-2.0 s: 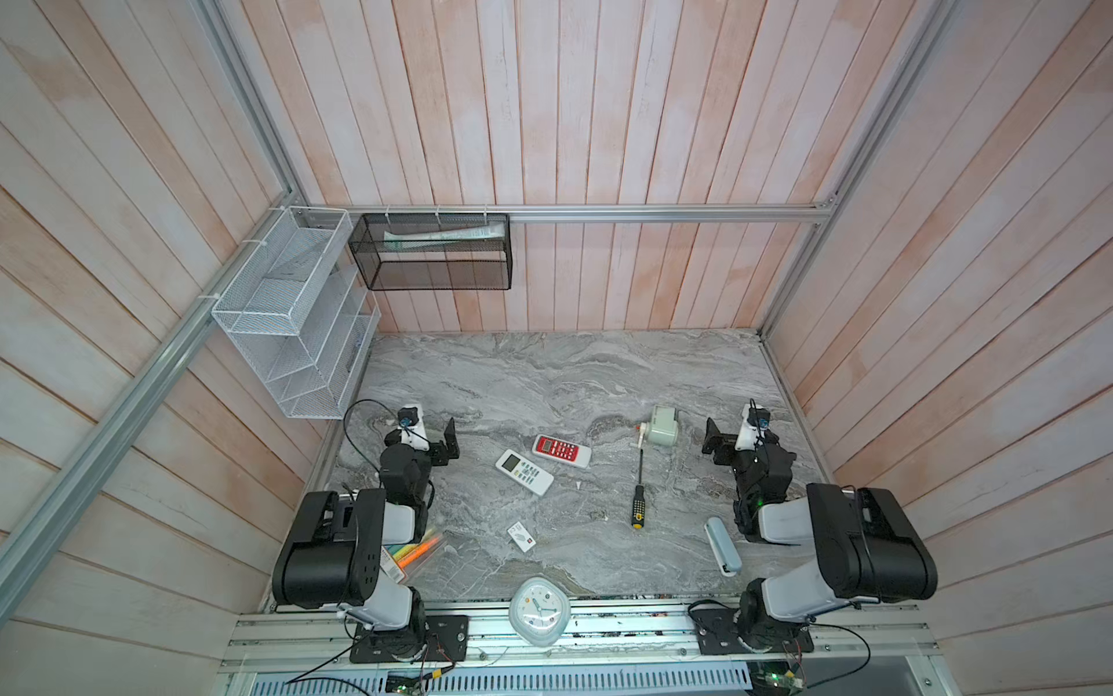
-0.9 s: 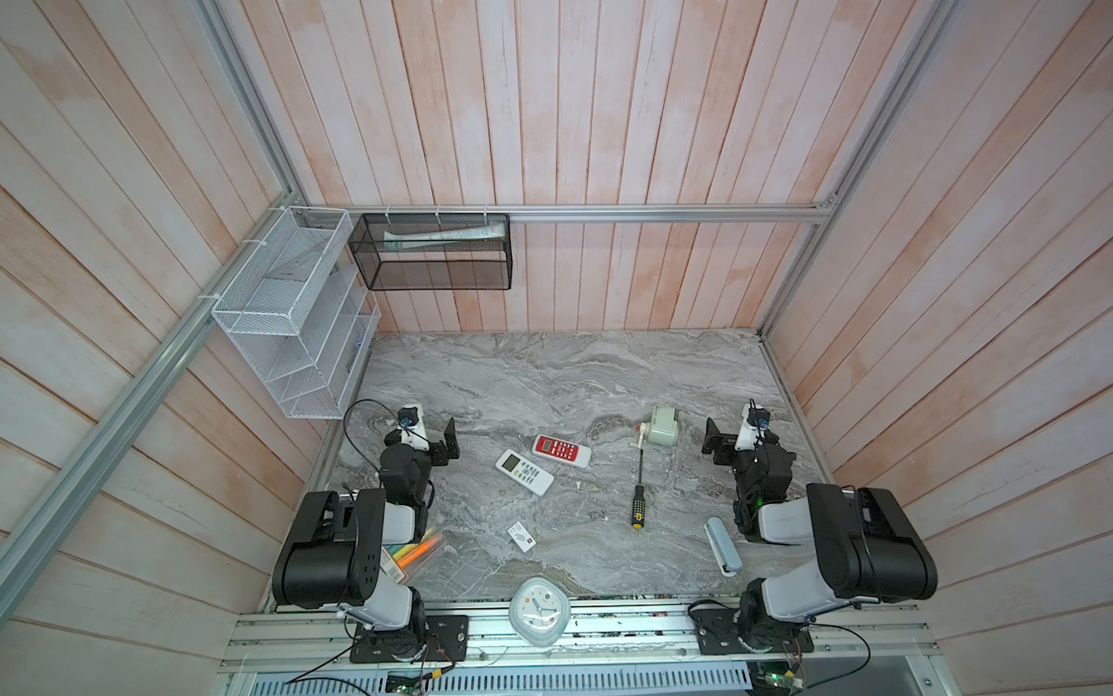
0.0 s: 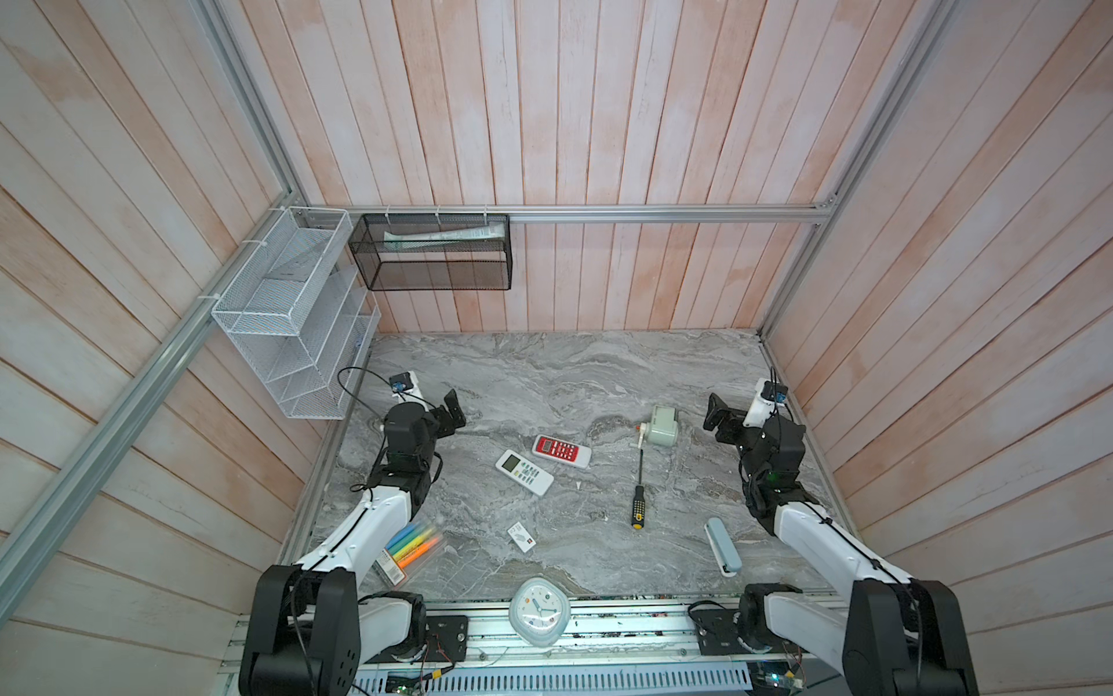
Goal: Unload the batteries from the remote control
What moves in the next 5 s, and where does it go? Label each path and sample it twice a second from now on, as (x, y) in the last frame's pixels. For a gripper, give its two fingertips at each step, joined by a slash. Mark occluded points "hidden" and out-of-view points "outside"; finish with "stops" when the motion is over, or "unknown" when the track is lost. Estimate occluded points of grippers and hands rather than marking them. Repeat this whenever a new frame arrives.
white remote control: (523, 472) (523, 472) (523, 472) (523, 472) (523, 472) (523, 472) (522, 475) (522, 477) (529, 472) (545, 451) (554, 445)
left gripper: (417, 390)/(452, 388) (511, 445)/(525, 459) (525, 456)/(525, 475) (527, 458)/(521, 476) (529, 460)/(518, 478) (530, 461)/(515, 478) (528, 466)/(510, 476) (531, 469)/(511, 475) (537, 462)/(518, 470) (553, 436)/(533, 447) (561, 427)/(541, 440)
right gripper: (713, 393)/(748, 397) (652, 428)/(657, 452) (642, 437)/(645, 461) (640, 437)/(644, 462) (639, 437)/(643, 462) (638, 437)/(642, 463) (635, 437)/(639, 463) (624, 438)/(632, 464) (604, 446)/(623, 472) (583, 456)/(607, 480) (568, 453)/(593, 475)

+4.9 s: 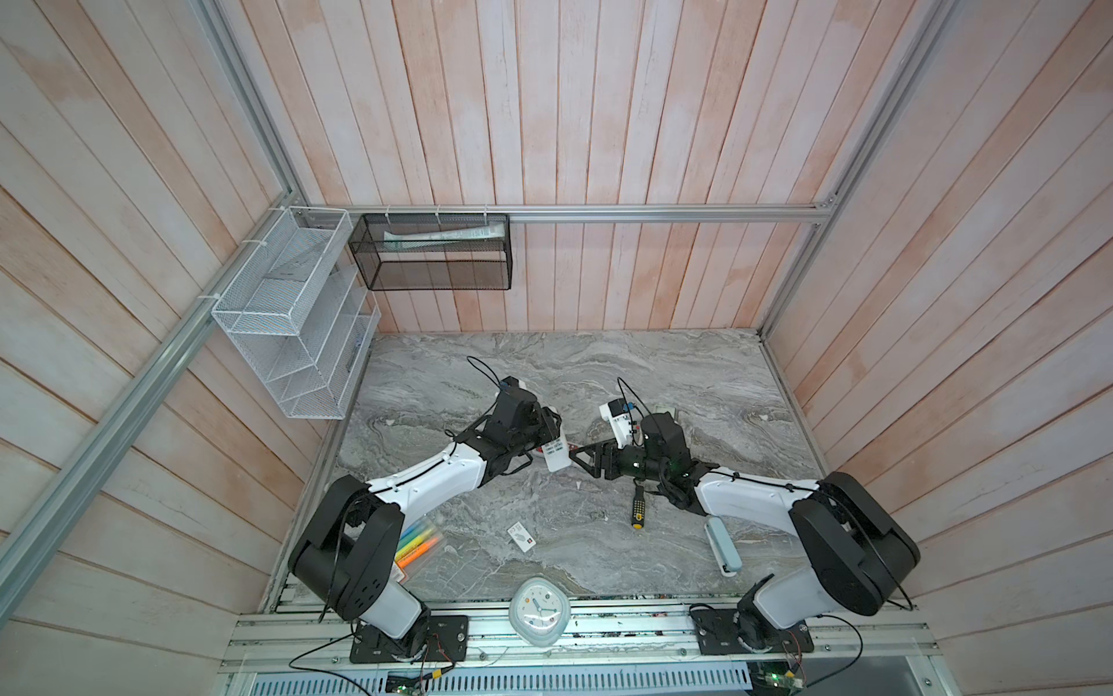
white remote control: (553, 445) (556, 443) (556, 443) (558, 445) (570, 435) stops
left gripper: (560, 428)/(541, 440) (563, 424)/(544, 437) (563, 423)/(544, 438) (561, 410)/(546, 427) (533, 399)/(540, 414) (523, 394)/(544, 408) (527, 391)/(555, 407) (531, 397)/(560, 411) (539, 406)/(566, 419) (546, 414)/(568, 427) (553, 419)/(569, 428)
right gripper: (570, 454)/(595, 477) (560, 447)/(585, 468) (557, 445)/(576, 464) (558, 450)/(571, 457) (568, 443)/(579, 438) (578, 436)/(586, 434) stops

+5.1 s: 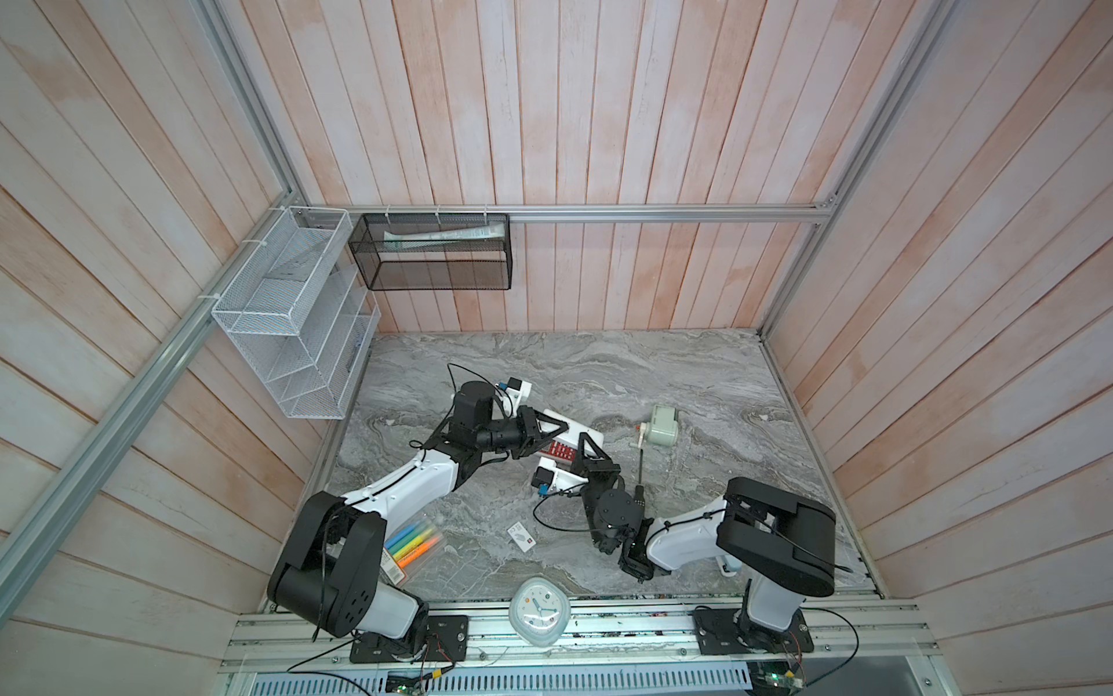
white remote control: (570, 432) (563, 426) (554, 424) (543, 426) (550, 426) (551, 421) stops
white battery cover: (591, 440) (585, 434) (577, 430) (566, 430) (572, 432) (576, 425) (574, 421) stops
left gripper: (555, 419)/(569, 428) (552, 417)/(560, 423) (546, 418)/(550, 420) (536, 423)/(540, 421) (541, 425)/(544, 421) (543, 421)/(546, 416) stops
right gripper: (583, 433)/(588, 442) (589, 428)/(582, 445) (596, 424)/(589, 449) (602, 422)/(614, 453) (593, 418)/(617, 447) (577, 423)/(602, 444) (569, 419)/(588, 435) (567, 418)/(584, 433) (565, 417)/(580, 430) (563, 416)/(576, 427) (562, 415)/(571, 425)

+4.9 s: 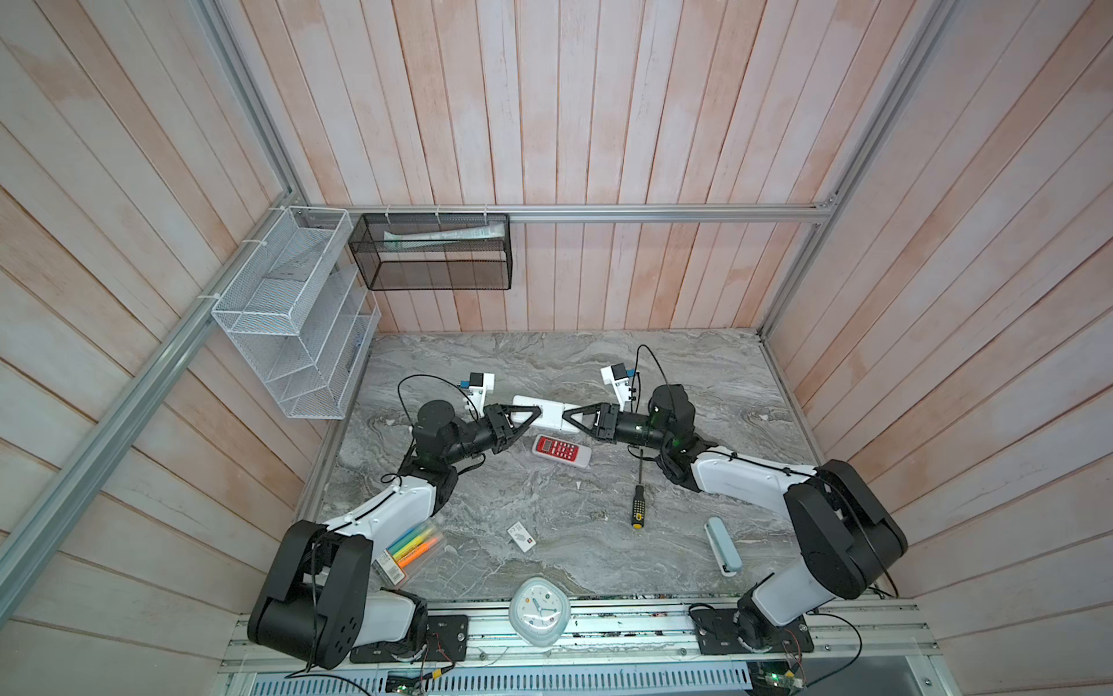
white remote control: (546, 414) (546, 418) (548, 421) (548, 421) (546, 422) (545, 423) (544, 423) (540, 423) (537, 424) (534, 431) (533, 433)
white battery cover: (569, 418) (569, 421) (570, 424) (570, 425) (569, 426) (568, 424) (568, 423) (573, 423) (585, 415) stops
right gripper: (562, 414)/(572, 425) (562, 418)/(569, 425) (567, 418)/(573, 425) (570, 419)/(574, 426) (570, 421)/(574, 426) (566, 422)/(571, 426) (564, 422)/(569, 426) (568, 419)/(571, 424) (579, 410)/(583, 415) stops

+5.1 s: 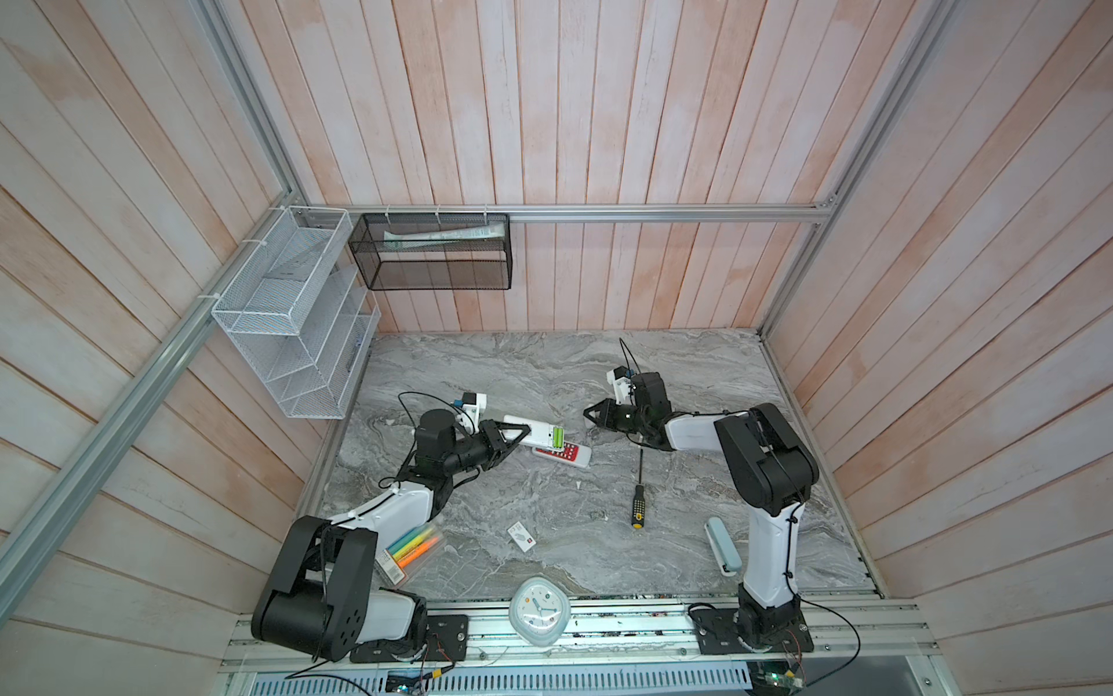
white remote control: (532, 433) (530, 435) (530, 438) (530, 444) (541, 456) (542, 456) (543, 456) (547, 460) (551, 471) (554, 486) (555, 491)
left gripper: (527, 432)/(530, 428) (525, 434)/(528, 430) (524, 436)/(527, 434) (525, 442)/(528, 439) (537, 456)/(541, 452) (539, 456)/(542, 452) (538, 453)/(543, 453) (535, 445)/(534, 456) (522, 437)/(523, 453) (501, 434)/(517, 443) (494, 433)/(515, 440)
right gripper: (583, 411)/(588, 418) (581, 412)/(590, 421) (581, 414)/(597, 430) (573, 425)/(598, 447) (544, 465)/(577, 484) (538, 469)/(571, 486) (536, 471)/(569, 486) (539, 475)/(568, 473) (544, 485)/(565, 464) (548, 498)/(561, 475) (548, 503)/(559, 477)

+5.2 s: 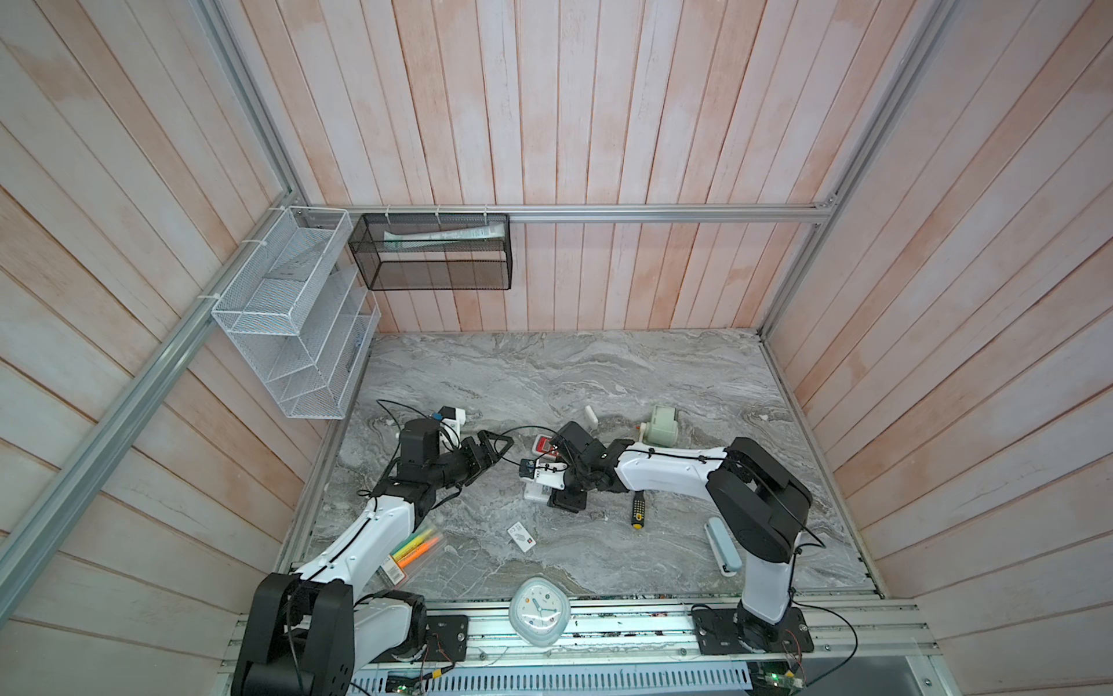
black and yellow screwdriver: (638, 487) (638, 487) (638, 487) (638, 487) (638, 487) (632, 486) (623, 482) (615, 467) (587, 450) (572, 456) (565, 459)
left gripper: (494, 433)/(515, 440) (494, 433)/(515, 442) (494, 433)/(515, 442) (496, 432)/(519, 442) (504, 435)/(528, 447) (508, 436)/(533, 449) (510, 435)/(534, 447) (513, 435)/(536, 447) (533, 426)/(560, 434) (540, 423)/(563, 429) (543, 423)/(563, 428)
right gripper: (548, 503)/(558, 477) (557, 505)/(565, 477) (574, 505)/(579, 477) (606, 494)/(621, 485) (624, 505)/(646, 506) (621, 518)/(641, 518) (616, 519)/(631, 519) (618, 507)/(630, 504) (598, 485)/(611, 478) (583, 485)/(595, 478) (576, 485)/(588, 478)

